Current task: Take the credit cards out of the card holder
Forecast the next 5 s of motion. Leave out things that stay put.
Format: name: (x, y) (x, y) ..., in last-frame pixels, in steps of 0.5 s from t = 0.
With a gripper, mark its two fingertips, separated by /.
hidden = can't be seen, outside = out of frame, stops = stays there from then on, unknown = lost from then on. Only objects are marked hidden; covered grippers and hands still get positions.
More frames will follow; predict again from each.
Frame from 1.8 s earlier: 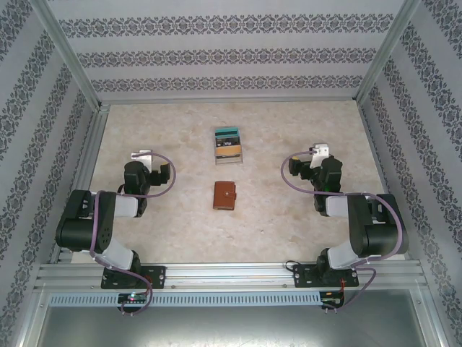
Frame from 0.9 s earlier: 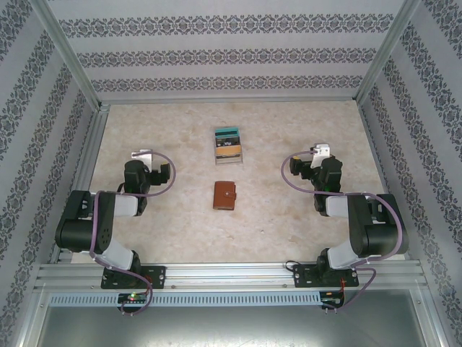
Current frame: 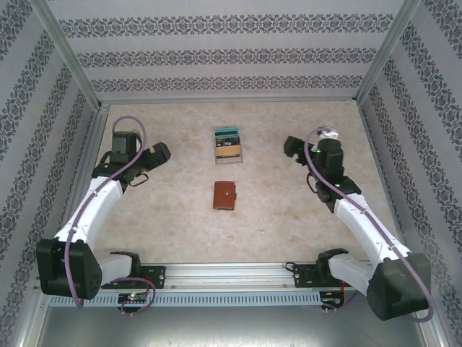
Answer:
brown leather card holder: (224, 195) (224, 195) (224, 195) (223, 195) (222, 196) (220, 196) (218, 195) (216, 194) (211, 190) (215, 191) (219, 193)
robot's left gripper: (145, 161)/(166, 150) (166, 185)/(187, 174) (164, 184)/(186, 174) (165, 185)/(187, 176) (172, 188)/(192, 178) (200, 186)/(200, 186) (213, 193)/(213, 193) (209, 194)/(213, 191) (174, 174)/(188, 163) (176, 182)/(189, 172) (187, 185)/(199, 177)
robot's right gripper: (289, 140)/(313, 147) (229, 180)/(254, 174) (223, 194)/(234, 190) (221, 198)/(230, 195) (225, 196)/(225, 196) (222, 196)/(223, 195) (219, 194)/(220, 194) (223, 188)/(224, 188) (211, 176)/(211, 176) (234, 181)/(234, 181) (239, 190)/(248, 189)

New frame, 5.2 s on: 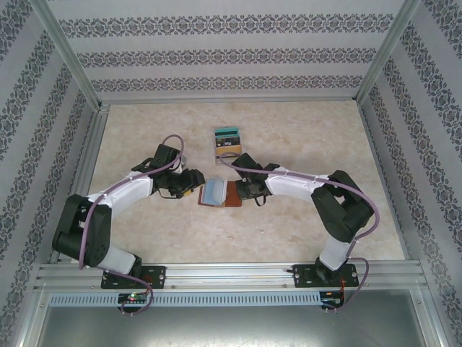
robot's left gripper: (196, 189)/(206, 182) (211, 192)/(221, 187) (207, 193)/(217, 188) (211, 194)/(221, 188) (219, 191)/(229, 185) (223, 191)/(233, 185) (229, 192)/(239, 187) (222, 183)/(232, 178) (205, 194)/(214, 188) (207, 193)/(214, 189) (209, 195)/(216, 191)
robot's right gripper: (243, 194)/(245, 193) (244, 195)/(245, 195) (244, 195)/(245, 195) (243, 195)/(245, 195) (243, 195)/(244, 195) (242, 194)/(243, 193) (244, 187)/(247, 188) (241, 185)/(244, 186) (229, 177)/(238, 176) (229, 188)/(231, 188) (231, 192)/(232, 192)

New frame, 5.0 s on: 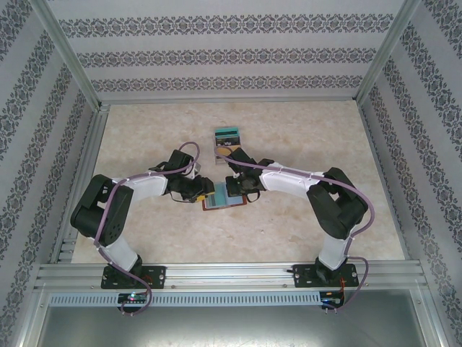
teal credit card: (219, 194) (220, 194) (220, 194) (220, 194) (220, 194) (221, 194) (222, 194) (226, 193) (233, 193) stops
robot's left gripper: (209, 195)/(216, 191) (205, 191)/(211, 186) (204, 193)/(210, 188) (205, 193)/(212, 188) (204, 188)/(210, 183) (209, 188)/(215, 184) (215, 192)/(221, 188) (220, 189)/(225, 185) (230, 186)/(236, 182) (226, 186)/(231, 183) (225, 190)/(230, 186)
robot's right gripper: (231, 192)/(232, 192) (223, 191)/(224, 191) (223, 195)/(223, 195) (222, 196)/(222, 196) (222, 197)/(222, 197) (222, 197)/(222, 197) (222, 196)/(223, 196) (234, 185)/(236, 185) (244, 188)/(247, 188) (238, 190)/(239, 190) (239, 195)/(239, 195)

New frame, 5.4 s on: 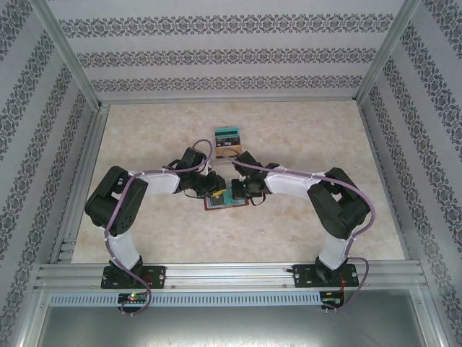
teal credit card: (230, 193) (229, 193) (227, 193) (219, 193) (213, 189) (212, 181) (214, 172) (215, 171) (217, 169) (220, 164) (224, 145)
robot's left gripper: (226, 190)/(229, 188) (224, 192)/(227, 190) (225, 193)/(225, 193) (216, 190)/(216, 189) (208, 189)/(208, 189) (206, 177)/(206, 177) (208, 171)/(208, 171) (209, 169)/(209, 169) (210, 169)/(210, 169) (205, 173)/(211, 164) (187, 167)/(199, 155)
robot's right gripper: (235, 196)/(236, 196) (235, 196)/(236, 196) (235, 196)/(236, 196) (235, 196)/(236, 196) (233, 194)/(237, 194) (225, 168)/(233, 170) (229, 167)/(235, 171) (223, 168)/(226, 171) (219, 168)/(221, 170) (222, 166)/(222, 166) (227, 142)/(227, 142)

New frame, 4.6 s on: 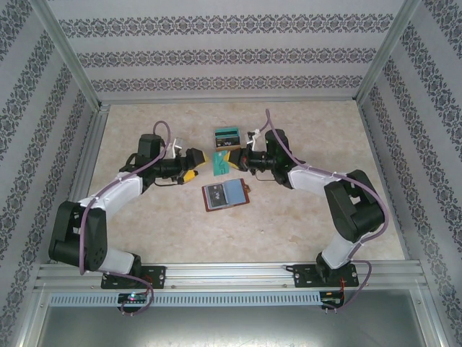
teal credit card: (221, 163) (225, 143) (225, 137) (225, 134) hidden hidden (227, 133) stops
robot's left gripper: (200, 172)/(209, 160) (184, 169)/(197, 157) (177, 169)/(192, 160) (173, 171)/(190, 161) (172, 170)/(189, 161) (172, 171)/(189, 161) (172, 171)/(190, 161) (172, 171)/(189, 161) (179, 175)/(191, 166) (193, 186)/(201, 181) (200, 196)/(206, 192)
robot's right gripper: (224, 161)/(224, 161) (229, 139)/(229, 139) (225, 123)/(226, 122) (224, 129)/(224, 129) (223, 133)/(223, 133) (225, 138)/(225, 137) (224, 136)/(225, 128) (224, 125)/(228, 115) (227, 140)/(236, 134) (241, 192)/(251, 189) (236, 202)/(245, 200)

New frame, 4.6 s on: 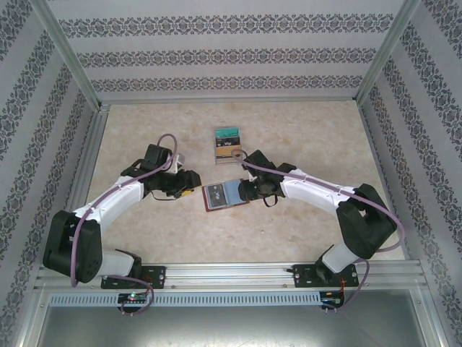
black credit card: (217, 195) (217, 195) (217, 195) (217, 195) (218, 195) (219, 194) (220, 194) (220, 193) (223, 191) (238, 184) (243, 162)
robot's left gripper: (195, 188)/(203, 183) (201, 197)/(207, 193) (205, 199)/(210, 195) (210, 195)/(213, 194) (211, 198)/(213, 196) (213, 197)/(214, 196) (212, 197)/(213, 197) (212, 197)/(213, 197) (212, 198)/(212, 197) (211, 199)/(211, 199) (204, 189)/(217, 184)
robot's right gripper: (242, 195)/(251, 193) (237, 202)/(244, 201) (238, 201)/(245, 200) (226, 193)/(232, 192) (222, 199)/(226, 199) (224, 197)/(226, 197) (229, 196)/(229, 196) (225, 194)/(228, 196) (227, 194)/(228, 194) (244, 185)/(244, 186) (249, 165)/(249, 165)

